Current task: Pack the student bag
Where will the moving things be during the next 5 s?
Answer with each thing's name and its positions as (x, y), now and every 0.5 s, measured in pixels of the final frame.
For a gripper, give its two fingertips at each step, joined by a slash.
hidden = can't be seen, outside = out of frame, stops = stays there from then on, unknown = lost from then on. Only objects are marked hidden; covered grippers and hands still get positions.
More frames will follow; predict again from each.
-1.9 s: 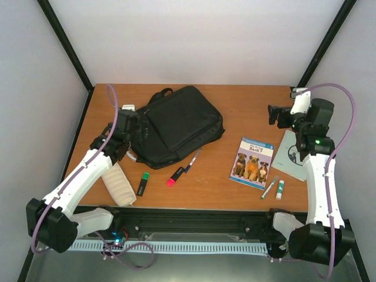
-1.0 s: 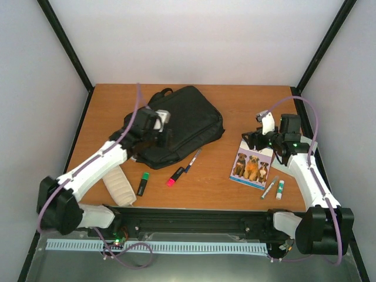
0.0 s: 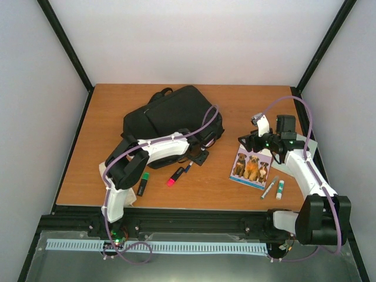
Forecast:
black backpack: (175, 126) (173, 125) (173, 125) (173, 125) (173, 123) (170, 116) (172, 115) (173, 115) (188, 116) (205, 119) (207, 126)
pink highlighter: (175, 176) (175, 176) (165, 177) stops
white pen with blue cap: (193, 160) (193, 160) (176, 170) stops
left gripper: (201, 158)/(194, 149) (197, 159)/(193, 151) (182, 168)/(177, 161) (190, 169)/(191, 160) (175, 151)/(177, 141) (166, 148)/(166, 141) (152, 138)/(151, 131) (144, 135)/(143, 130) (168, 140)/(167, 137) (197, 148)/(196, 145) (199, 158)/(198, 154)
right gripper: (245, 150)/(238, 139) (244, 150)/(238, 139) (244, 150)/(237, 139) (235, 148)/(227, 139) (214, 147)/(208, 142) (207, 127)/(205, 123) (218, 118)/(216, 114) (229, 139)/(222, 132) (231, 147)/(224, 139) stops

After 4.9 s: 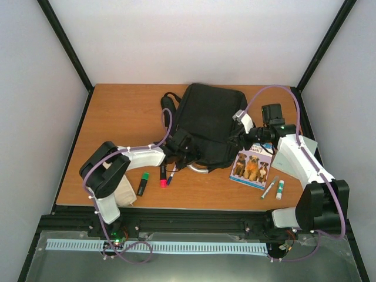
black backpack: (207, 126) (206, 127) (206, 127) (207, 125) (206, 125) (207, 129) (209, 133) (205, 133) (193, 133) (190, 133) (190, 133)
pink highlighter: (163, 176) (163, 176) (163, 176) (163, 176) (161, 177) (154, 178) (150, 179) stops
white pen with blue cap: (173, 172) (173, 172) (173, 172) (173, 172) (168, 176) (163, 183) (164, 187) stops
left gripper: (200, 157)/(200, 153) (187, 165)/(187, 161) (182, 165)/(182, 162) (182, 165)/(182, 162) (174, 171)/(174, 167) (167, 176)/(167, 172) (177, 166)/(178, 159) (189, 154)/(191, 146) (185, 161)/(186, 155) (192, 152)/(193, 144) (216, 151)/(219, 143)
right gripper: (232, 146)/(227, 140) (222, 159)/(217, 154) (214, 163)/(209, 159) (212, 159)/(208, 156) (213, 154)/(209, 150) (217, 156)/(213, 153) (233, 156)/(230, 151) (244, 147)/(240, 142) (228, 137)/(225, 133) (247, 132)/(243, 128) (266, 155)/(263, 150)

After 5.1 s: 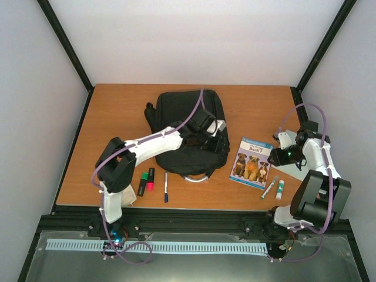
book with dogs on cover: (251, 163) (251, 163) (251, 163) (251, 163) (252, 163) (252, 162) (253, 162) (252, 161) (244, 156) (235, 150) (228, 139)
left gripper: (224, 152)/(227, 145) (241, 161)/(241, 154) (244, 160)/(244, 153) (242, 159)/(243, 153) (245, 158)/(247, 155) (244, 156)/(245, 154) (243, 156)/(245, 154) (241, 156)/(243, 154) (234, 151)/(235, 149) (226, 146)/(227, 144) (217, 137)/(219, 135)
right gripper: (270, 163)/(268, 159) (269, 169)/(267, 165) (267, 172)/(265, 168) (267, 172)/(265, 168) (267, 171)/(265, 167) (267, 171)/(265, 167) (267, 171)/(265, 167) (266, 169)/(265, 166) (264, 164)/(262, 160) (262, 158)/(259, 154) (256, 145)/(252, 140)

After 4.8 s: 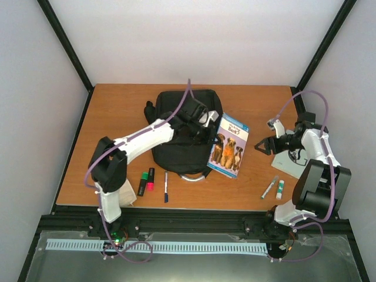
book with dogs on cover: (229, 145) (227, 127) (226, 118) (225, 118) (224, 120) (224, 122) (222, 120) (222, 120) (223, 117) (227, 114) (238, 129)
left gripper: (219, 142)/(221, 140) (214, 127)/(216, 125) (212, 120)/(214, 118) (210, 119)/(212, 117) (211, 121)/(213, 120) (213, 123)/(214, 122) (212, 125)/(213, 121) (212, 125)/(212, 120) (211, 125)/(212, 121) (207, 127)/(209, 123) (199, 149)/(195, 144)
right gripper: (260, 152)/(254, 147) (250, 131)/(247, 126) (242, 123)/(240, 119) (239, 123)/(237, 121) (239, 123)/(237, 121) (239, 123)/(237, 121) (240, 122)/(239, 119) (235, 124)/(234, 122) (235, 121)/(234, 119) (237, 116)/(236, 114) (245, 130)/(243, 128)

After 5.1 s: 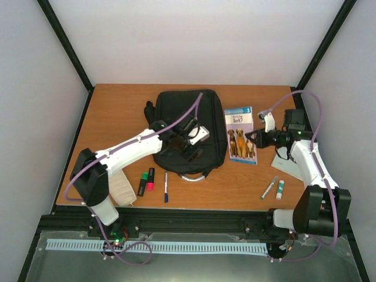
book with dogs on cover: (241, 135) (241, 134) (240, 134) (240, 135) (246, 126) (238, 142) (224, 166) (213, 160) (207, 159) (204, 158) (204, 155)
left gripper: (199, 156)/(192, 152) (193, 163)/(186, 154) (192, 165)/(186, 156) (197, 167)/(194, 162) (198, 163)/(197, 159) (199, 151)/(197, 148) (201, 145)/(199, 142) (200, 142)/(199, 139) (199, 139)/(197, 136) stops
right gripper: (247, 136)/(245, 134) (246, 135)/(244, 133) (246, 135)/(244, 133) (246, 136)/(244, 133) (252, 127)/(250, 125) (246, 140)/(244, 138) (233, 162)/(231, 160) (221, 153)/(219, 151) (214, 152)/(212, 150) (211, 153)/(209, 152) (212, 149)/(210, 147)

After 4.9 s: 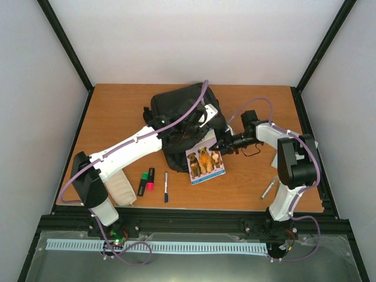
book with dogs on cover: (204, 155) (209, 154) (203, 159) (202, 159) (202, 159) (201, 158) (199, 149) (197, 146) (198, 154) (196, 157) (194, 150)
right gripper: (211, 150)/(209, 148) (218, 146)/(215, 143) (228, 148)/(224, 145) (220, 174)/(219, 166) (212, 188)/(211, 176) (208, 187)/(205, 176) (206, 173)/(202, 163) (201, 164)/(198, 156) (199, 174)/(196, 169) (197, 182)/(195, 177) (198, 173)/(195, 169)

